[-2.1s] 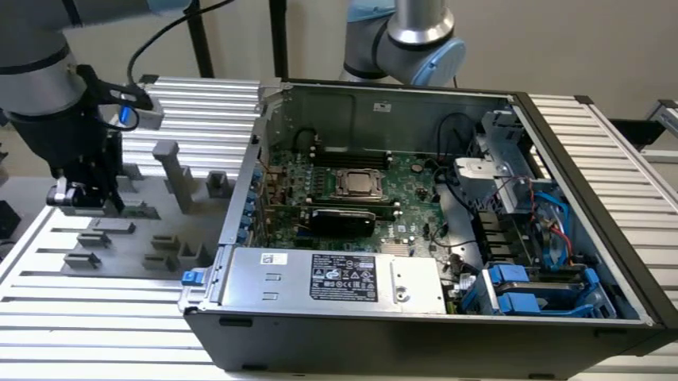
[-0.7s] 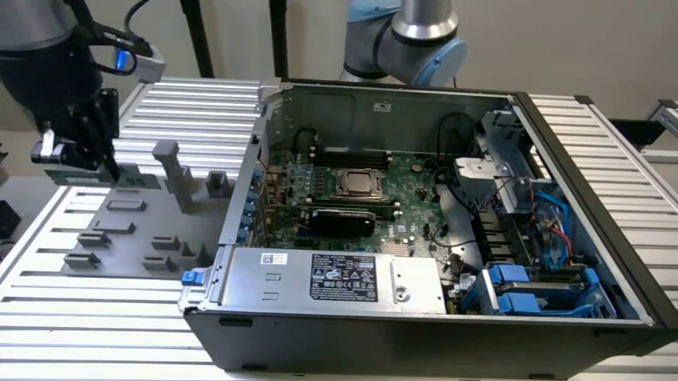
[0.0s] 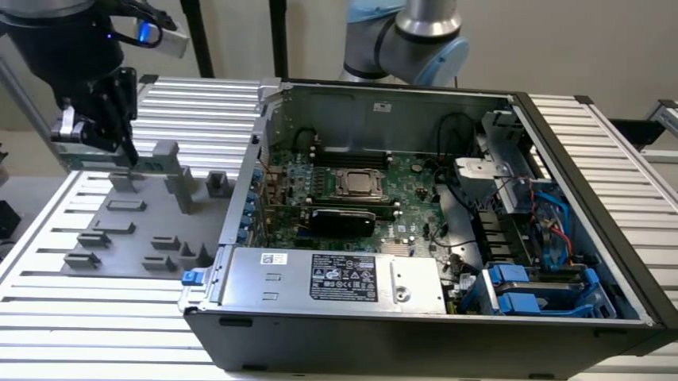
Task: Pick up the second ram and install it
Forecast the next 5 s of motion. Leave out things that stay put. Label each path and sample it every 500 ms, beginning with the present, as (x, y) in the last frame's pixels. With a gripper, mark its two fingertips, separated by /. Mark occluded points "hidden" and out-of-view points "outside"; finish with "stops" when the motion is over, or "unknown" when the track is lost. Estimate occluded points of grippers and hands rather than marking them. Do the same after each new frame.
green RAM module: (119, 163) (134, 153) (150, 144) (169, 139) (190, 138) (210, 138) (230, 138) (250, 139) (270, 139) (290, 140) (309, 141)
gripper: (129, 164)/(129, 164) (143, 153)/(143, 153) (160, 143)/(160, 143) (179, 139)/(179, 139) (200, 138)/(200, 138) (220, 138)/(220, 138) (240, 138)/(240, 138) (260, 138)/(260, 138) (280, 139)/(280, 139) (299, 140)/(299, 140) (319, 142)/(319, 142)

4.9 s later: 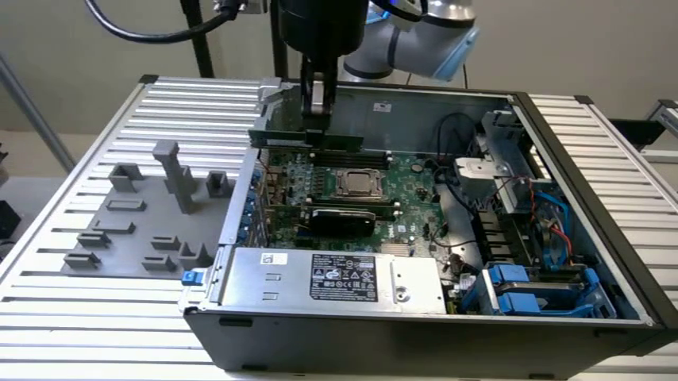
green RAM module: (306, 141) (321, 142) (337, 143) (352, 145) (358, 146) (357, 147) (357, 148) stops
gripper: (315, 141)/(315, 141) (334, 144)/(334, 144) (351, 147)/(351, 147) (365, 146)/(365, 146) (366, 144)/(366, 144) (365, 144)/(365, 144) (364, 147)/(364, 147) (364, 149)/(364, 149) stops

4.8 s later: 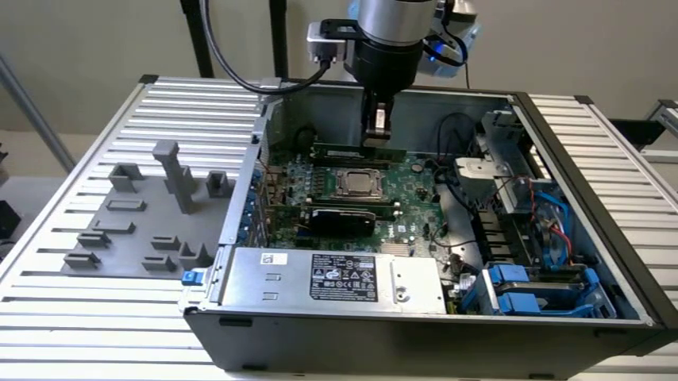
green RAM module: (359, 152) (359, 152) (359, 154) (358, 157) (358, 160) (357, 164) (356, 169) (356, 174) (356, 178) (355, 183) (354, 187)
gripper: (367, 153)/(367, 153) (367, 153)/(367, 153) (367, 153)/(367, 153) (366, 156)/(366, 156) (366, 160)/(366, 160) (365, 165)/(365, 165) (364, 169)/(364, 169) (363, 173)/(363, 173) (363, 177)/(363, 177) (362, 181)/(362, 181) (362, 186)/(362, 186)

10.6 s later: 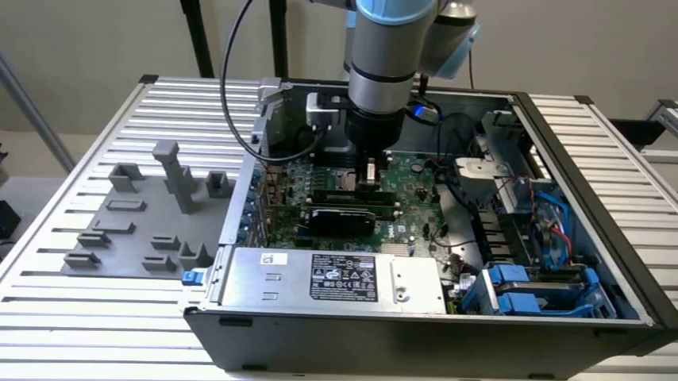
gripper: (361, 196)/(361, 196) (361, 196)/(361, 196) (361, 196)/(361, 196) (361, 197)/(361, 197) (360, 197)/(360, 197) (360, 197)/(360, 197) (360, 198)/(360, 198) (360, 174)/(362, 213) (360, 173)/(362, 212) (360, 170)/(361, 209) (359, 178)/(360, 200)

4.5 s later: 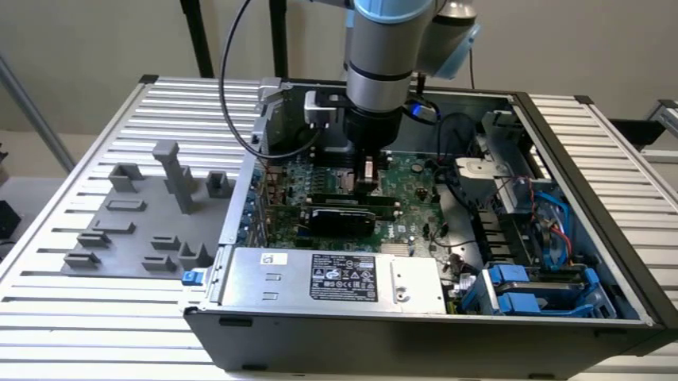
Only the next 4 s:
gripper: (360, 170)/(361, 209) (359, 178)/(360, 200) (358, 190)/(358, 190) (358, 190)/(358, 190) (358, 190)/(358, 190) (358, 191)/(358, 191) (358, 192)/(358, 192) stops

